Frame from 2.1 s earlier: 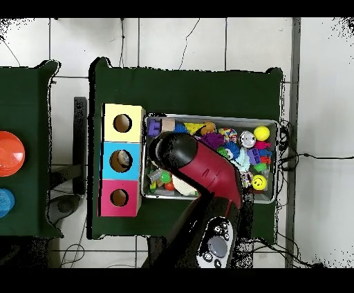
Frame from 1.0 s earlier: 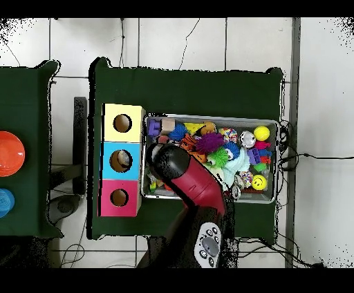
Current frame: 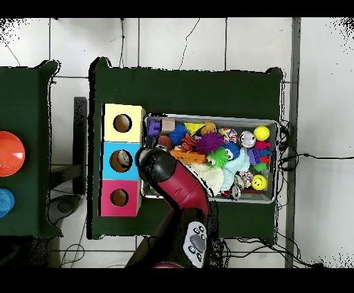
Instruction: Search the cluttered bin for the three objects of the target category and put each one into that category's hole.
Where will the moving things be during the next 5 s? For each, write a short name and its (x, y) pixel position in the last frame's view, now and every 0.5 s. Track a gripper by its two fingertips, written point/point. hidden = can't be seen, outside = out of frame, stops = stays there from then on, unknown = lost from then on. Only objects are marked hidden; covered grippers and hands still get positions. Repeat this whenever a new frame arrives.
robot gripper: (155, 165)/(164, 155) (155, 163)/(164, 153) (156, 163)/(165, 153) (156, 163)/(164, 154) (159, 161)/(167, 153) (160, 160)/(168, 153) (157, 160)/(165, 152) (150, 162)/(157, 155) (133, 163)/(141, 156) (131, 160)/(138, 153) (116, 162)/(123, 155)

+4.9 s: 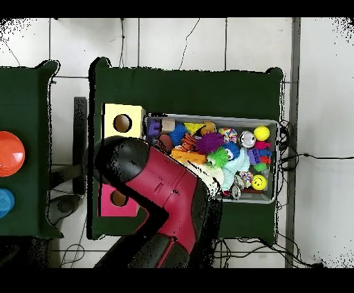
robot gripper: (118, 162)/(126, 155) (110, 164)/(117, 157) (109, 164)/(116, 157) (104, 163)/(112, 156) (100, 162)/(108, 154) (98, 160)/(105, 152) (95, 156)/(102, 149) (91, 151)/(98, 144) (90, 140)/(98, 133) (88, 136)/(97, 130) (93, 134)/(102, 128)

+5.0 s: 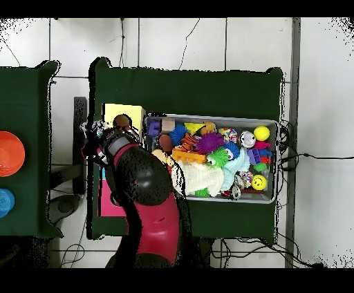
shiny translucent spiky ornament: (95, 129) (84, 128) (88, 133) (98, 134) (111, 134) (120, 135) (127, 142) (129, 143) (120, 144) (113, 144) (110, 144)
robot gripper: (93, 134)/(102, 128) (82, 133)/(91, 126) (87, 138)/(95, 131) (98, 139)/(106, 132) (109, 139)/(116, 133) (117, 139)/(125, 133) (125, 146)/(132, 139) (127, 148)/(134, 141) (118, 148)/(125, 142) (111, 149)/(118, 142) (109, 149)/(116, 143)

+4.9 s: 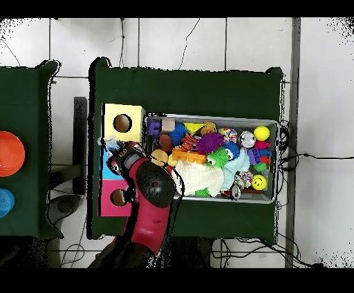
shiny translucent spiky ornament: (110, 144) (113, 145) (114, 147) (117, 148) (116, 146) (108, 144) (107, 144) (107, 144) (110, 147) (113, 152) (120, 155)
robot gripper: (109, 149)/(116, 143) (112, 151)/(119, 144) (113, 152)/(120, 145) (116, 153)/(123, 146) (115, 152)/(122, 145) (108, 151)/(115, 143) (107, 150)/(114, 143) (107, 150)/(114, 143) (109, 153)/(116, 146) (112, 158)/(120, 151) (118, 161)/(126, 154)

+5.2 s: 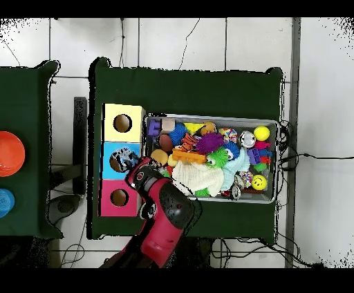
shiny translucent spiky ornament: (123, 157) (123, 157) (122, 158) (120, 159) (116, 157) (116, 156) (112, 156) (92, 159) (68, 168) (60, 163) (74, 147)
robot gripper: (121, 163)/(129, 156) (122, 163)/(130, 157) (120, 164)/(128, 158) (118, 165)/(126, 159) (114, 163)/(123, 157) (114, 162)/(123, 155) (110, 162)/(119, 155) (91, 165)/(100, 158) (68, 176)/(78, 167) (60, 171)/(71, 161) (75, 155)/(85, 145)

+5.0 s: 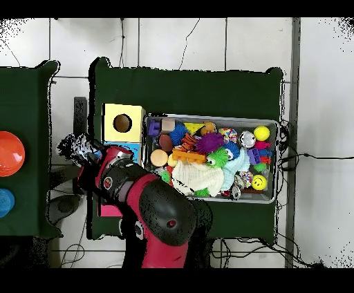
shiny translucent spiky ornament: (74, 147) (85, 148) (92, 150) (103, 150) (107, 150) (96, 145) (92, 135) (109, 127) (121, 123) (115, 123) (106, 124)
robot gripper: (75, 155)/(85, 145) (86, 155)/(95, 146) (93, 157)/(101, 149) (102, 156)/(110, 149) (106, 156)/(114, 149) (96, 151)/(104, 144) (92, 141)/(100, 133) (108, 133)/(116, 126) (120, 129)/(127, 122) (114, 129)/(122, 122) (106, 129)/(114, 122)

